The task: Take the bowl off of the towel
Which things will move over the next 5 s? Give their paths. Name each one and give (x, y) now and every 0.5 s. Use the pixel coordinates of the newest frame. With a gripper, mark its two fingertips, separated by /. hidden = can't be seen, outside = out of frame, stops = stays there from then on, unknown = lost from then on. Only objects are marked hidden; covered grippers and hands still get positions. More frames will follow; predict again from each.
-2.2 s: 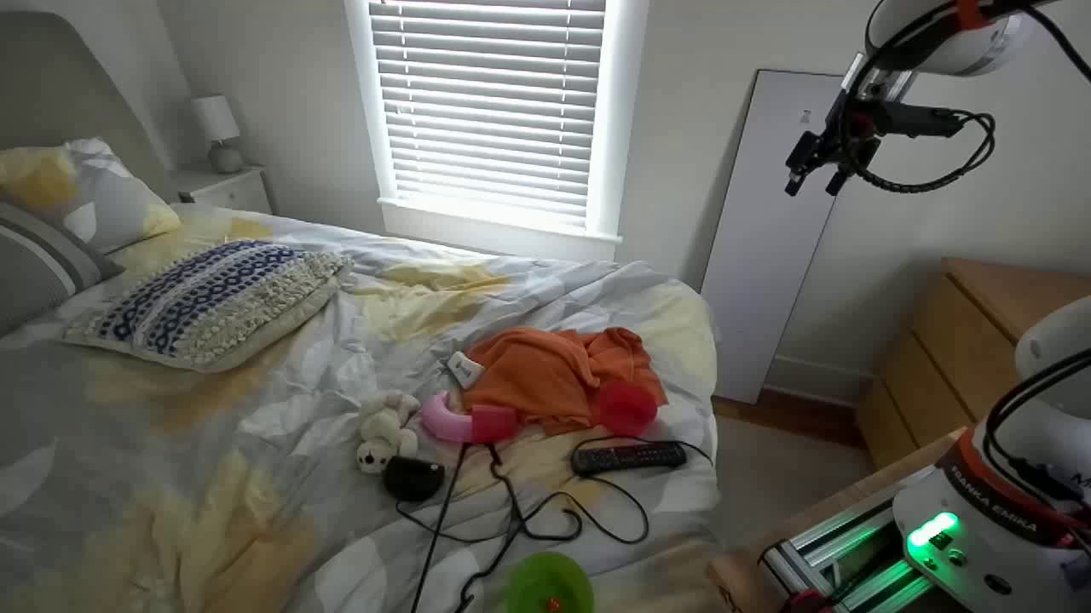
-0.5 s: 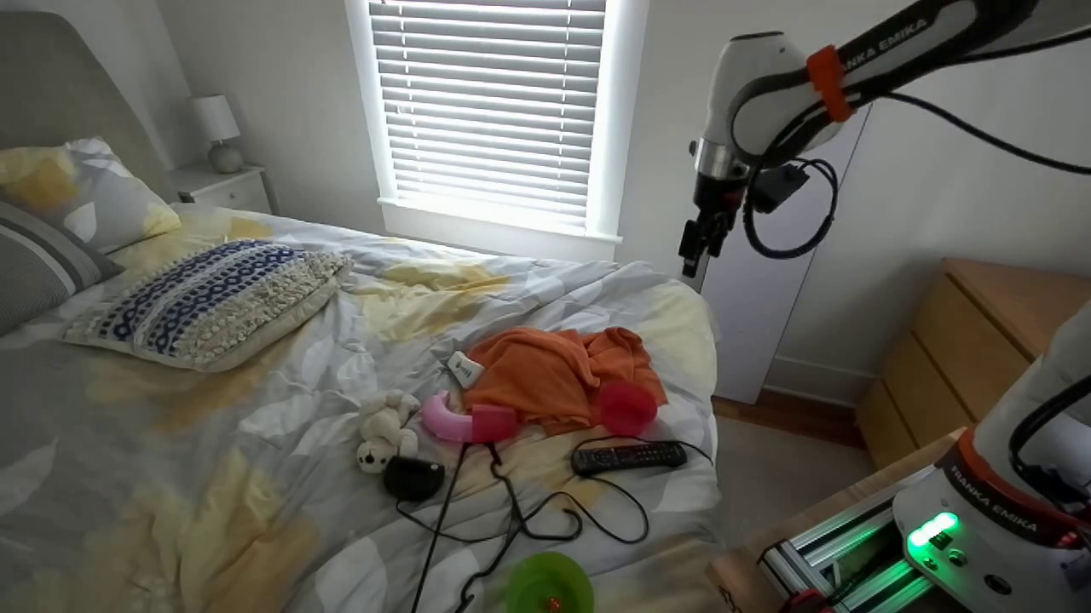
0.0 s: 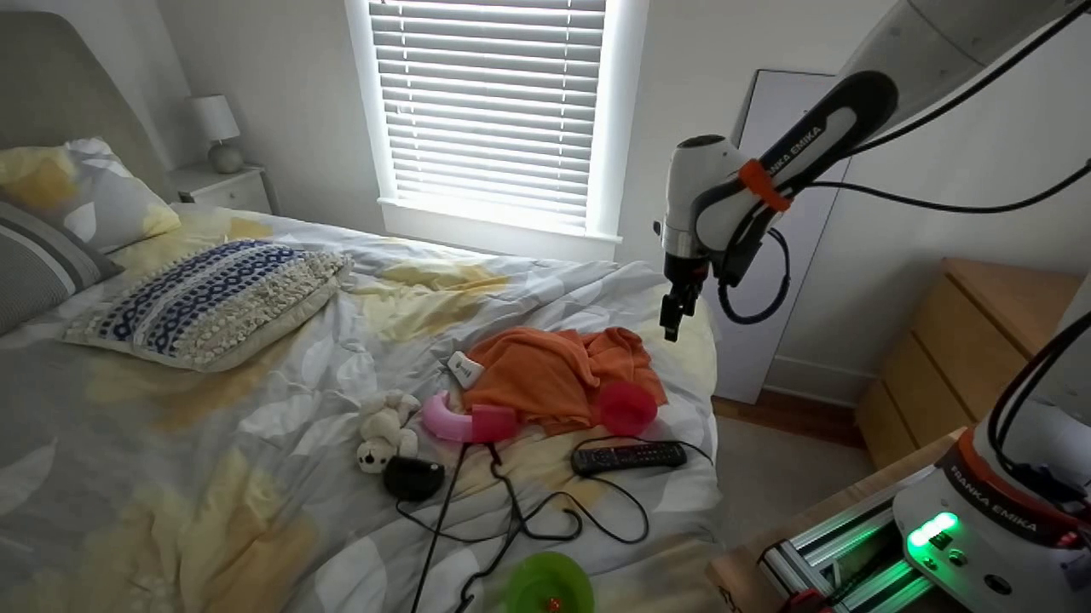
pink plastic bowl: (626, 407) (626, 407) (626, 407) (626, 407) (626, 407) (613, 380) (599, 349) (587, 321) (582, 305) (577, 290) (570, 283)
gripper: (686, 316)/(671, 340) (678, 323)/(664, 347) (660, 336)/(649, 360) (637, 367)/(629, 390) (629, 384)/(624, 398) (625, 389)/(625, 390) (625, 363)/(625, 363) (597, 304)/(596, 304) (594, 281)/(593, 281) stops

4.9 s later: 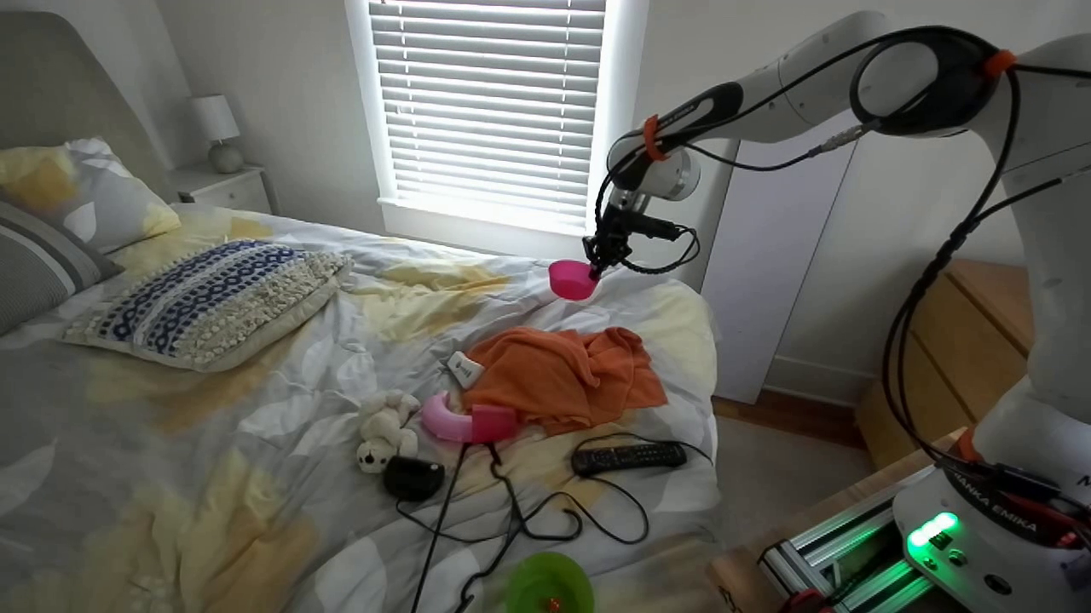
pink plastic bowl: (573, 279) (564, 291) (566, 296) (572, 304) stops
gripper: (595, 279)/(594, 279) (587, 290)/(586, 290) (589, 298)/(588, 298) (597, 301)/(596, 301) (600, 306)/(591, 305) (598, 266)/(571, 266) (567, 273)/(537, 277) (566, 277)/(543, 287) (590, 275)/(577, 290) (601, 254)/(587, 274) (622, 252)/(598, 270)

